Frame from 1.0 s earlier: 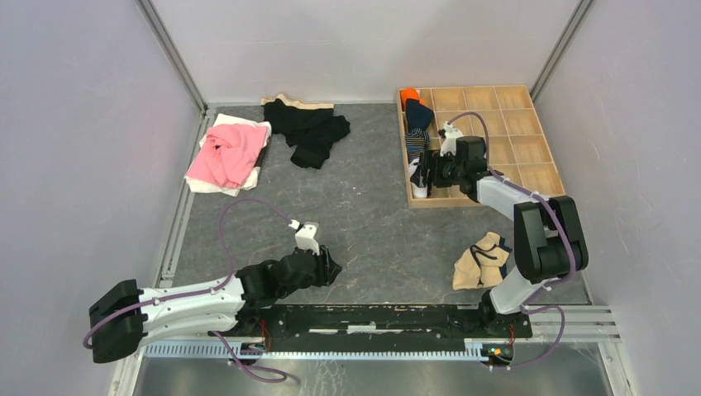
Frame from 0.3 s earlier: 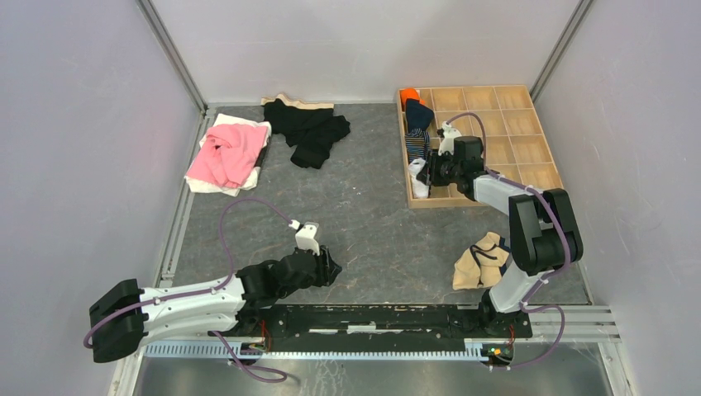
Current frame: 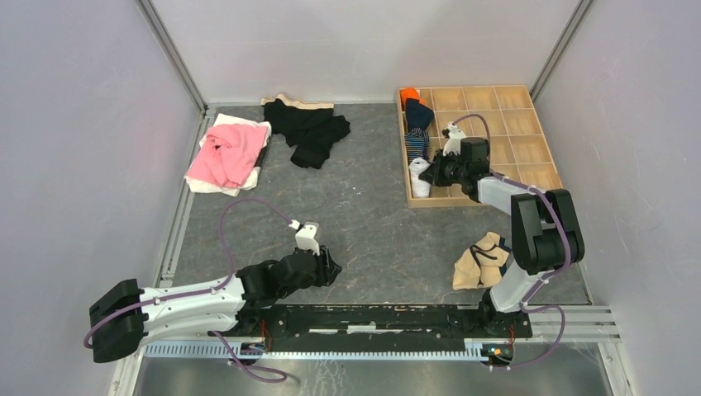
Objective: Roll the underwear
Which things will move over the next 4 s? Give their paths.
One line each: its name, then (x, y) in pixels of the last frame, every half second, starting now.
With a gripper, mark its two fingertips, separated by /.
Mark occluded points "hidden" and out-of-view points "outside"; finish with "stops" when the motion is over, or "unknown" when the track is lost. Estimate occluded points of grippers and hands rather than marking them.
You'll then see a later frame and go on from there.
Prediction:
robot's left gripper: (330, 265)/(340, 267) (329, 265)/(340, 267) (329, 267)/(340, 269) (329, 268)/(340, 271) (329, 268)/(340, 271) (330, 262)/(342, 265) (307, 225)/(336, 226) (256, 220)/(288, 216) (247, 220)/(278, 215)
robot's right gripper: (424, 175)/(424, 175) (420, 178)/(420, 178) (419, 180)/(426, 179) (420, 176)/(434, 173) (425, 175)/(438, 173) (429, 160)/(446, 156) (461, 171)/(495, 162) (471, 205)/(505, 198) (469, 206)/(504, 199)

